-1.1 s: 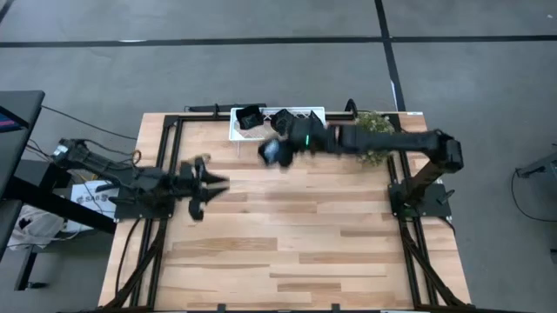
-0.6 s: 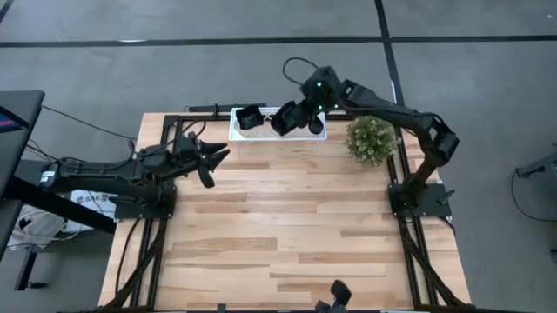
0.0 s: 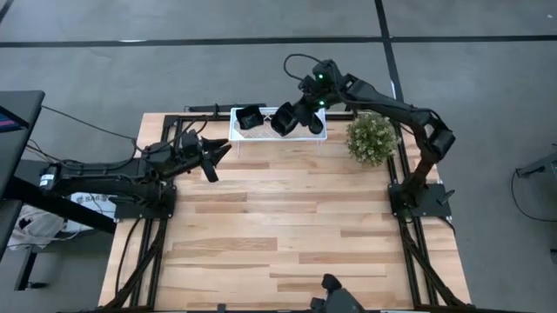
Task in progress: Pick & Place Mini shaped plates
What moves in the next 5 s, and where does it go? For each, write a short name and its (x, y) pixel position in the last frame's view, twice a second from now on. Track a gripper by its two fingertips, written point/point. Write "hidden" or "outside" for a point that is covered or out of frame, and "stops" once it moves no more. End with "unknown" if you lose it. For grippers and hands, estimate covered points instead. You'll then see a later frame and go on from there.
robot's left gripper: (229, 141)/(231, 146) (229, 142)/(232, 147) (229, 142)/(232, 147) (226, 141)/(228, 147) (215, 152)/(216, 157) (209, 156)/(209, 160) (211, 157)/(211, 161) (204, 151)/(203, 156) (207, 157)/(206, 162) (212, 160)/(212, 165) (215, 161)/(215, 166)
robot's right gripper: (289, 107)/(289, 107) (284, 107)/(285, 106) (284, 110)/(286, 106) (287, 104)/(289, 100) (297, 87)/(299, 81) (323, 98)/(325, 91) (354, 121)/(356, 115) (351, 149)/(352, 143) (349, 175)/(348, 169) (347, 183)/(346, 178) (348, 185)/(346, 179)

